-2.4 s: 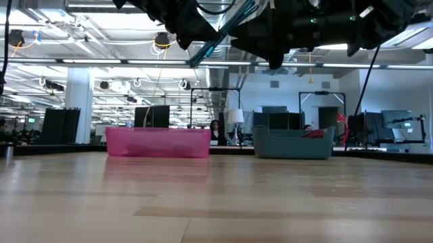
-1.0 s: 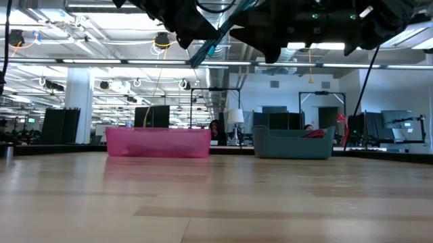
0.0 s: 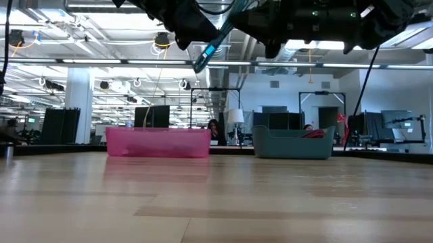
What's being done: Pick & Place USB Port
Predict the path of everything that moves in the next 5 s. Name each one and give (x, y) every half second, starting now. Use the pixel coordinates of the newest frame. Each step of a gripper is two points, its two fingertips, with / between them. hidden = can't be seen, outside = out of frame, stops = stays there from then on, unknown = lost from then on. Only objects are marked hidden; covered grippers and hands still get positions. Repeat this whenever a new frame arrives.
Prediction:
teal bundled USB cable: (221, 34) (229, 46) (263, 65) (285, 96) (293, 123) hidden hidden hidden hidden hidden hidden
robot's left gripper: (216, 39)/(216, 35) (196, 19)/(195, 16) (151, 42)/(151, 41) (141, 35)/(141, 34) (142, 34)/(141, 34) (142, 34)/(141, 34) (142, 34)/(141, 34) (142, 34)/(141, 34) (141, 31)/(141, 30) (126, 22)/(125, 22) (104, 8)/(104, 7)
robot's right gripper: (230, 20)/(230, 20) (232, 32)/(232, 32) (261, 55)/(261, 55) (284, 83)/(284, 83) (294, 115)/(294, 115) (283, 125)/(288, 123) (273, 92)/(283, 92) (268, 43)/(271, 49) (291, 2)/(287, 12) outside outside

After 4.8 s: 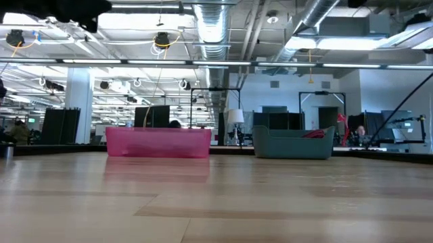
robot's left gripper: (113, 10)/(112, 10) (102, 10)/(101, 10) (102, 11)/(102, 10) (102, 11)/(102, 10) (103, 19)/(102, 18) (104, 56)/(104, 56) (105, 63)/(104, 62) (104, 72)/(104, 71) (107, 72)/(107, 71) stops
robot's right gripper: outside outside outside outside (363, 12)/(358, 16) (360, 20)/(356, 24) (358, 36)/(354, 40) (358, 44)/(354, 47) stops

